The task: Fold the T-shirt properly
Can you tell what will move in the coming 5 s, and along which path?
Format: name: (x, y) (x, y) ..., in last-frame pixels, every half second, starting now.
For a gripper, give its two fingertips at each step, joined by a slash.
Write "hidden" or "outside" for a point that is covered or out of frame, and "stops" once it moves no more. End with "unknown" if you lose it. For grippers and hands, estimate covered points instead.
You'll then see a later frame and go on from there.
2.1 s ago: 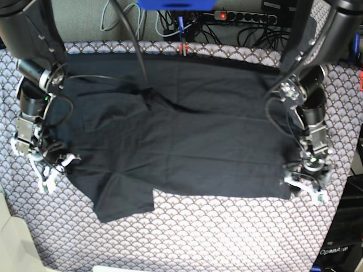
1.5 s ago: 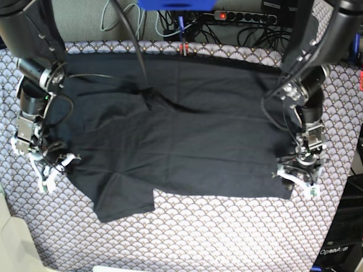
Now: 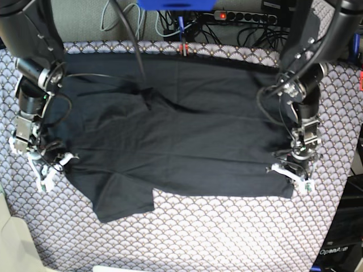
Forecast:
dark grey T-shirt: (173, 130) (172, 128) (171, 116) (169, 108) (168, 101) (167, 95) (167, 91) (167, 88) (166, 84) stops
robot's left gripper: (289, 180)/(288, 180) (279, 183)/(278, 183) (299, 167)/(298, 167) (312, 155)/(311, 155) (312, 147)/(311, 147) (315, 127)/(313, 127) (318, 118)/(317, 118) (324, 115)/(322, 115) (317, 105)/(316, 105) (321, 103)/(312, 104) (326, 100)/(314, 100)
robot's right gripper: (70, 170)/(68, 170) (62, 170)/(60, 170) (55, 159)/(53, 160) (51, 133)/(50, 133) (49, 101)/(47, 101) (56, 80)/(54, 80) (61, 63)/(59, 64) (61, 55)/(59, 55) (60, 46)/(58, 46) (50, 53)/(44, 53) (45, 51)/(35, 52)

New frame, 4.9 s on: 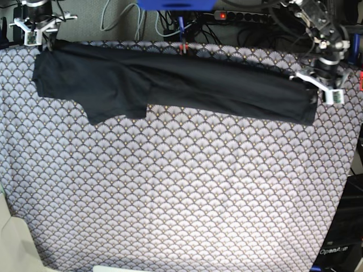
robot's left gripper: (323, 101)/(311, 101) (324, 100)/(313, 100) (329, 97)/(312, 98) (332, 92)/(315, 95) (331, 93)/(315, 95) stops
robot's right gripper: (51, 48)/(42, 49) (20, 65)/(11, 65) (28, 122)/(19, 124) (65, 125)/(55, 129) (93, 110)/(75, 115) (94, 109)/(76, 114) (100, 111)/(84, 114) (91, 112)/(90, 112) (96, 111)/(89, 112) (93, 111)/(90, 112) (85, 112)/(84, 112)

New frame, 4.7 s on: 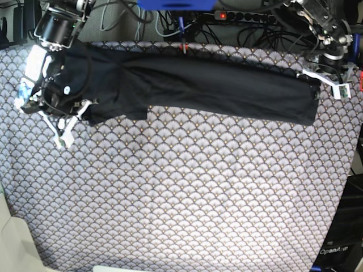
robot's left gripper: (331, 95)/(314, 98) (331, 96)/(314, 98) (331, 97)/(315, 99) (330, 102)/(314, 104) (332, 102)/(316, 104) (332, 102)/(316, 105) (332, 102)/(316, 105) (332, 102)/(316, 104) (332, 102)/(316, 104) (331, 102)/(315, 105) (331, 115)/(312, 119)
robot's right gripper: (92, 112)/(91, 112) (85, 109)/(84, 110) (79, 95)/(78, 95) (55, 85)/(53, 86) (60, 71)/(59, 71) (65, 63)/(63, 64) (65, 64)/(63, 65) (66, 66)/(64, 66) (60, 68)/(59, 68) (44, 70)/(37, 71) (45, 69)/(35, 72)

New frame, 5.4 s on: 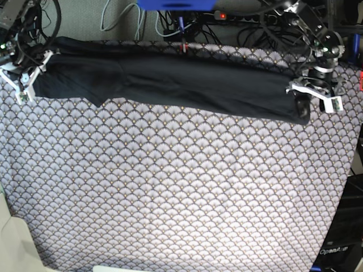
dark grey T-shirt: (167, 81) (167, 81) (167, 81) (162, 81) (146, 79) (142, 80) (140, 80) (138, 80) (134, 80) stops
robot's left gripper: (318, 110)/(299, 113) (310, 102)/(291, 105) (301, 103)/(297, 104) (292, 125)/(289, 125) (227, 111)/(224, 109) (173, 107)/(170, 104) (162, 98)/(159, 95) (142, 95)/(140, 92) (143, 88)/(141, 85) (145, 94)/(138, 80) (141, 96)/(134, 83)
robot's right gripper: (45, 69)/(35, 72) (45, 69)/(35, 72) (45, 69)/(35, 72) (46, 69)/(35, 72) (46, 71)/(35, 74) (52, 72)/(41, 75) stops

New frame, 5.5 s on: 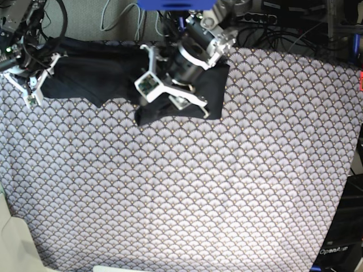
dark grey T-shirt: (134, 79) (133, 78) (133, 78) (132, 78) (132, 78) (132, 78) (132, 78) (132, 79) (132, 80) (134, 81) (141, 85)
robot's left gripper: (148, 109)/(137, 96) (140, 113)/(128, 101) (198, 117)/(185, 109) (202, 113)/(189, 104) (203, 109)/(190, 101) (202, 110)/(189, 101) (202, 110)/(189, 102) (202, 110)/(189, 102) (203, 111)/(189, 103) (202, 111)/(189, 103) (221, 122)/(207, 115)
robot's right gripper: (53, 73)/(43, 76) (53, 75)/(43, 78) (46, 78)/(35, 81) (37, 75)/(21, 76) (45, 73)/(28, 73) (43, 68)/(26, 68) (42, 70)/(25, 70) (42, 73)/(25, 74) (45, 74)/(35, 74) (45, 93)/(43, 93) (71, 92)/(68, 93)

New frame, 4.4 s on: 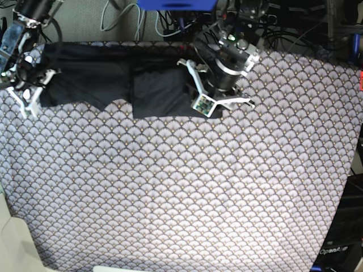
dark grey T-shirt: (133, 80) (138, 85) (150, 87) (157, 89) (163, 91) (165, 90) (174, 90) (176, 90) stops
robot's left gripper: (203, 111)/(190, 103) (212, 119)/(198, 111) (252, 125)/(238, 120) (254, 120)/(239, 115) (243, 108)/(230, 104) (222, 115)/(209, 109) (218, 117)/(205, 112) (243, 128)/(229, 124) (276, 111)/(262, 108) (278, 109)/(265, 106) (279, 109)/(265, 106)
robot's right gripper: (48, 83)/(46, 83) (65, 96)/(62, 97) (95, 91)/(92, 93) (124, 117)/(121, 118) (132, 104)/(129, 105) (151, 97)/(149, 98) (188, 94)/(186, 96) (208, 89)/(206, 92) (220, 96)/(219, 99) (229, 93)/(227, 96) (214, 94)/(212, 97)

